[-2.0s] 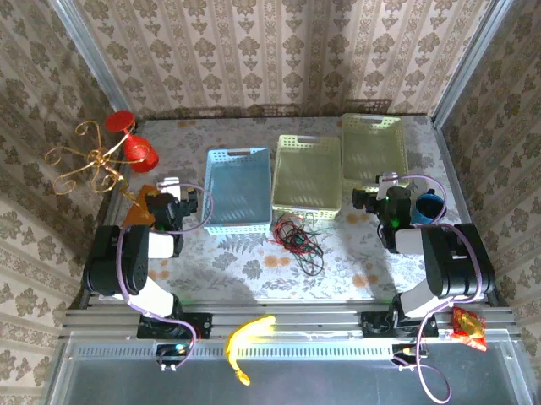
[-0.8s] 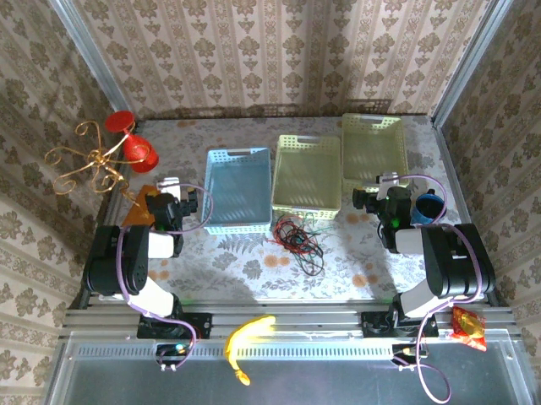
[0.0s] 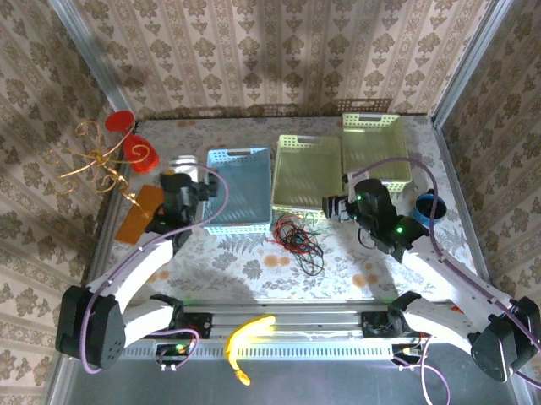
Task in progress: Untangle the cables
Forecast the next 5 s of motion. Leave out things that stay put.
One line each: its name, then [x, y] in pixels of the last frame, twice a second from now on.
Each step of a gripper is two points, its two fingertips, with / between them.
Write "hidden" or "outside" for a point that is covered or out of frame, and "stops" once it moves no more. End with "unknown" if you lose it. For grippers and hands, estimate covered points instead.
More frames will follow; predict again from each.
black cable: [301, 243] [301, 243] [301, 243] [301, 243] [301, 243] [301, 243] [302, 244] [303, 245] [319, 240] [345, 209] [373, 172]
robot's left gripper: [175, 171]/[208, 170] [262, 203]/[289, 214] [263, 202]/[291, 214] [259, 203]/[285, 214] [269, 206]/[294, 221] [275, 212]/[297, 227] [281, 217]/[300, 234] [283, 217]/[302, 233] [287, 226]/[300, 237] [288, 230]/[296, 238] [290, 231]/[295, 235]
robot's right gripper: [327, 198]/[350, 193] [307, 239]/[322, 232] [306, 238]/[321, 232] [306, 238]/[321, 232] [308, 250]/[319, 243] [308, 249]/[317, 244] [314, 253]/[323, 249] [316, 251]/[317, 251] [329, 223]/[329, 223] [356, 184]/[357, 184] [390, 153]/[391, 154]

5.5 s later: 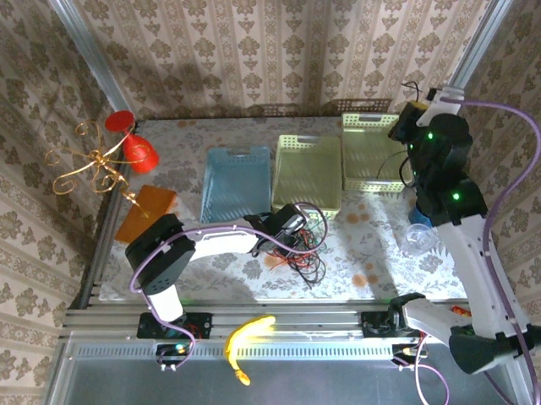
black cable: [401, 135] [371, 123] [370, 144] [369, 161] stops
black cable: [307, 262] [307, 262] [307, 262] [307, 262] [307, 262] [307, 262] [307, 262] [311, 256] [320, 241] [332, 230] [348, 226]
black cable: [303, 251] [303, 251] [303, 251] [303, 251] [303, 251] [303, 251] [303, 251] [306, 249] [313, 243] [318, 239] [313, 246]
black cable: [301, 245] [301, 245] [301, 245] [301, 245] [301, 245] [301, 245] [301, 245] [303, 242] [310, 236] stops
red cable bundle: [293, 248] [293, 248] [293, 248] [292, 247] [292, 247] [292, 247] [293, 248] [297, 247] [303, 242] [308, 244] [306, 250]
thin green cable: [314, 239] [314, 239] [314, 240] [314, 240] [314, 240] [314, 240] [314, 240] [315, 239] [320, 234] stops
robot's left gripper: [281, 230]/[294, 242] [279, 227]/[293, 240] [276, 223]/[290, 235] [276, 223]/[290, 235] [277, 219]/[292, 231] [279, 222]/[293, 234] [283, 226]/[297, 238] [289, 232]/[296, 238] [305, 225]/[306, 225] [306, 220]/[310, 223] [284, 237]/[292, 246]
robot's right gripper: [413, 103]/[414, 104] [392, 85]/[393, 86] [381, 134]/[382, 134] [374, 159]/[387, 163] [350, 165]/[365, 168] [318, 243]/[330, 241] [321, 268]/[332, 267] [327, 261]/[327, 261] [342, 220]/[342, 220] [355, 210]/[356, 210] [371, 215]/[372, 215]

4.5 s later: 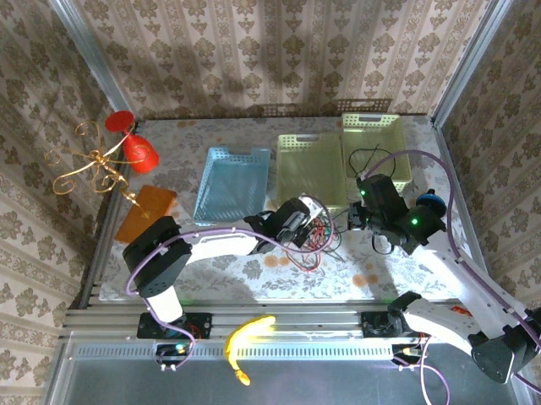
black cable: [332, 230] [348, 226] [394, 205] [410, 160] [388, 161] [380, 163] [372, 166] [369, 168] stops
robot's left gripper: [306, 221]/[309, 224] [284, 237]/[292, 246] [281, 240]/[288, 248] [281, 240]/[288, 249] [281, 239]/[289, 248] [281, 239]/[289, 248] [281, 239]/[289, 248] [281, 237]/[291, 246] [284, 232]/[295, 243] [285, 232]/[296, 245] [289, 228]/[303, 245]
robot's right gripper: [355, 210]/[356, 210] [372, 215]/[372, 215] [428, 188]/[429, 188] [431, 148]/[432, 148] [416, 138]/[417, 138] [409, 137]/[410, 137] [385, 143]/[388, 144] [374, 151]/[392, 155] [323, 237]/[335, 234] [320, 245]/[327, 244] [322, 246]/[324, 246]

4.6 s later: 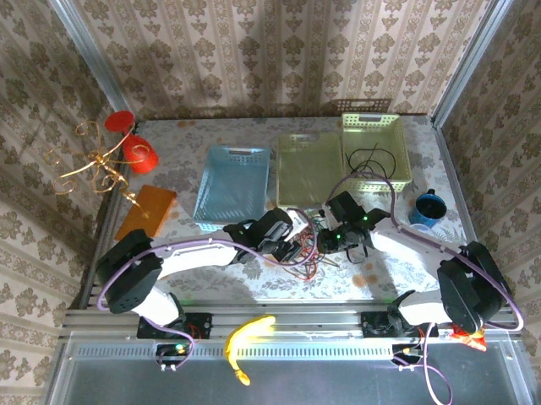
black cable: [313, 244] [320, 233] [328, 222] [349, 205] [373, 188] [377, 171] [369, 155] [371, 157] [374, 159] stops
black cable: [311, 237] [312, 237] [313, 236] [318, 235] [324, 234] stops
red cable bundle: [306, 249] [305, 249] [304, 250] [309, 246] [315, 242] stops
thin green cable: [319, 233] [319, 232] [319, 231] [324, 229] [331, 228] stops
robot's left gripper: [284, 230]/[297, 245] [291, 227]/[303, 240] [295, 234]/[295, 235] [314, 220]/[315, 221] [286, 235]/[298, 247] [283, 233]/[298, 249] [281, 233]/[297, 250] [280, 232]/[297, 249] [279, 231]/[297, 248] [279, 228]/[297, 246] [275, 225]/[293, 241]
robot's right gripper: [320, 246]/[327, 245] [323, 245]/[324, 245] [338, 218]/[338, 218] [374, 196]/[375, 197] [400, 180]/[401, 181] [406, 152]/[407, 153] [392, 130]/[393, 130] [386, 152]/[386, 152] [373, 152]/[385, 157] [345, 187]/[357, 189] [319, 240]/[328, 238]

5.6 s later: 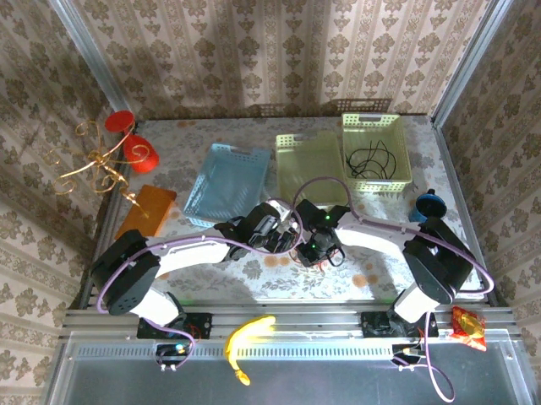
black cable: [320, 240] [320, 240] [323, 236] [328, 229] [329, 225] [332, 221] [336, 214] [350, 202] [367, 195] [374, 174] [367, 155]
red cable bundle: [312, 244] [312, 244] [313, 242] [315, 237] [316, 236] [316, 235] [312, 234] [303, 233] stops
thin green cable: [326, 232] [326, 233] [327, 237] [328, 240] [329, 239] [332, 236] [336, 233] [339, 230] stops
robot's left gripper: [267, 221]/[288, 235] [267, 222]/[288, 236] [272, 222]/[294, 239] [286, 225]/[305, 246] [296, 224]/[313, 246] [301, 226]/[316, 245] [311, 234]/[312, 235] [292, 242]/[293, 242] [289, 243]/[289, 243] [289, 243]/[289, 243] [295, 236]/[295, 236]
robot's right gripper: [306, 261]/[312, 257] [309, 260]/[309, 259] [306, 228]/[307, 228] [311, 214]/[311, 214] [315, 209]/[315, 209] [317, 204]/[317, 204] [321, 193]/[322, 193] [364, 184]/[364, 184] [374, 173]/[375, 173] [379, 151]/[380, 151] [369, 119]/[370, 120]

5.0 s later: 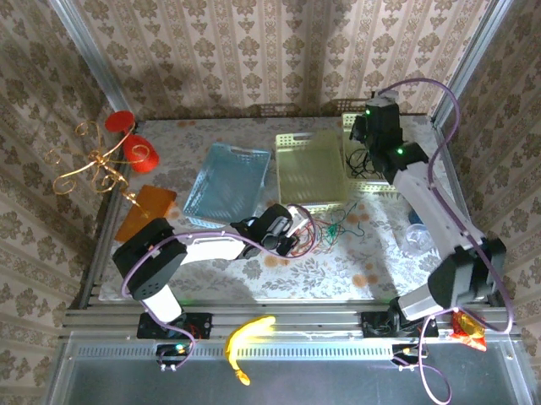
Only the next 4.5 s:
black cable: [367, 155] [372, 159] [374, 160] [376, 160] stops
thin green cable: [339, 226] [339, 226] [339, 226] [339, 226] [339, 226] [338, 227] [338, 228] [339, 230] [340, 234] [333, 235]
robot's left gripper: [295, 236]/[295, 236] [286, 222]/[304, 239] [287, 218]/[307, 236] [287, 217]/[307, 236] [286, 217]/[306, 235] [291, 218]/[311, 238] [314, 214]/[333, 237] [322, 219]/[336, 238] [321, 227]/[321, 227] [316, 213]/[331, 231]
robot's right gripper: [369, 120]/[370, 120] [367, 149]/[378, 152] [364, 164]/[376, 168] [363, 148]/[373, 151] [366, 160]/[375, 164] [352, 198]/[363, 202] [340, 220]/[349, 224] [344, 220]/[346, 221] [359, 221]/[360, 221] [347, 215]/[348, 216]

